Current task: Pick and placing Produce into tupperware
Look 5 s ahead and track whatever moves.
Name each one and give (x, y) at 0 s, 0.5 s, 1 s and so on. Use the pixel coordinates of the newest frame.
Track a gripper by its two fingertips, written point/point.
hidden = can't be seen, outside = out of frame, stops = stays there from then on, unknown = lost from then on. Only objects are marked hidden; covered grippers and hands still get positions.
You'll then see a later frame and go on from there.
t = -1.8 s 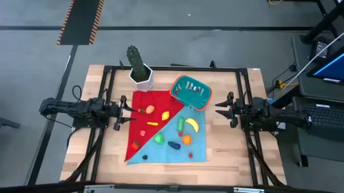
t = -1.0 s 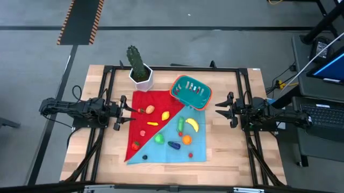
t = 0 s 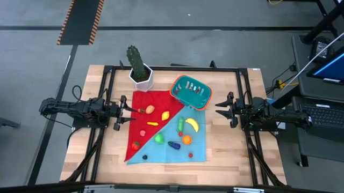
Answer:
robot's left gripper: (138, 112)/(136, 119) (138, 112)/(136, 119) (138, 112)/(136, 119) (138, 112)/(136, 119) (138, 112)/(136, 119) (137, 107)/(136, 114) (142, 109)/(141, 115) (149, 112)/(148, 118) (149, 117)/(148, 124) (150, 121)/(149, 128) (149, 121)/(147, 127)
robot's right gripper: (216, 111)/(215, 106) (216, 111)/(215, 106) (216, 111)/(215, 105) (216, 111)/(215, 105) (216, 111)/(215, 105) (217, 110)/(216, 105) (212, 110)/(212, 104) (207, 118)/(206, 113) (200, 123)/(200, 117) (196, 127)/(196, 121) (192, 125)/(193, 119)

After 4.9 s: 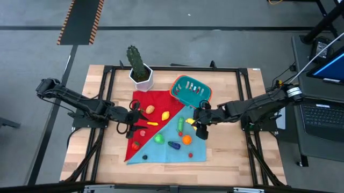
yellow toy banana: (193, 124) (193, 124) (193, 124) hidden hidden hidden hidden (193, 116) (194, 115) (197, 113) (199, 111)
robot's right gripper: (192, 126)/(193, 120) (191, 126)/(194, 117) (192, 127)/(196, 118) (191, 128)/(195, 119) (191, 128)/(195, 120) (192, 126)/(194, 122) (193, 126)/(196, 122) (192, 122)/(194, 118) (195, 115)/(197, 111) (195, 118)/(195, 114) (199, 121)/(198, 115)

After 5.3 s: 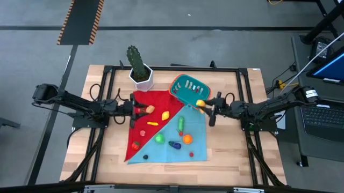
yellow toy banana: (201, 106) (198, 96) (191, 90) (187, 89) (185, 89) (185, 91) (185, 92) (185, 91) stops
robot's right gripper: (199, 105)/(200, 101) (196, 97)/(198, 92) (191, 91)/(192, 86) (186, 88)/(187, 83) (187, 90)/(187, 85) (186, 93)/(187, 89) (186, 95)/(186, 88) (187, 87)/(188, 82) (187, 93)/(188, 89) (194, 100)/(195, 97) (199, 108)/(199, 105)

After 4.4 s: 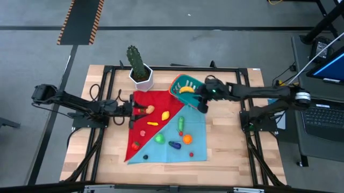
robot's left gripper: (148, 109)/(148, 115) (144, 106)/(144, 112) (141, 103)/(143, 109) (141, 103)/(143, 108) (141, 100)/(144, 108) (143, 102)/(146, 111) (146, 100)/(150, 108) (149, 102)/(154, 109) (148, 103)/(153, 110) (148, 107)/(152, 113) (149, 107)/(154, 113)
robot's right gripper: (193, 98)/(194, 95) (199, 107)/(199, 104) (199, 109)/(199, 105) stops

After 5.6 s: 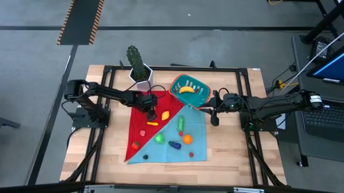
tan toy potato: hidden hidden hidden hidden (153, 105) (151, 105) (148, 105) (148, 108) (150, 107) (155, 103) (164, 99)
robot's left gripper: (149, 108)/(153, 114) (149, 108)/(153, 114) (150, 108)/(153, 114) (150, 107)/(152, 111) (152, 104)/(154, 109) (152, 102)/(153, 107) (149, 103)/(150, 108) (152, 107)/(151, 112) (153, 105)/(153, 111) (157, 103)/(157, 109) (168, 98)/(169, 104)
robot's right gripper: (200, 110)/(200, 107) (200, 110)/(200, 107) (200, 110)/(200, 107) (200, 110)/(200, 107) (200, 110)/(200, 107) (200, 110)/(200, 107) (197, 110)/(197, 107) (192, 112)/(192, 109) (192, 113)/(192, 109) (192, 108)/(192, 105) (193, 101)/(194, 98)

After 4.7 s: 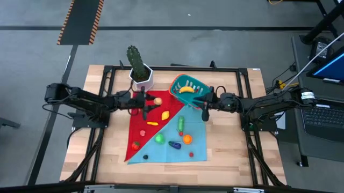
tan toy potato: (157, 101) (168, 97) (178, 93) (184, 91) (186, 91) (187, 93) (193, 100) (195, 103) stops
robot's left gripper: (161, 99)/(161, 105) (172, 96)/(172, 102) (181, 91)/(182, 97) (186, 88)/(187, 93) (188, 88)/(188, 93) (187, 87)/(188, 93) (188, 87)/(188, 93) (188, 89)/(188, 96) (171, 96)/(171, 103) (154, 105)/(154, 112) (150, 110)/(150, 117)
robot's right gripper: (192, 102)/(193, 99) (195, 100)/(196, 97) (204, 100)/(204, 97) (204, 101)/(205, 98) (204, 101)/(205, 98) (204, 101)/(204, 98) (204, 101)/(204, 98) (204, 102)/(205, 99) (203, 105)/(204, 102) (203, 107)/(203, 103) (200, 108)/(200, 105)

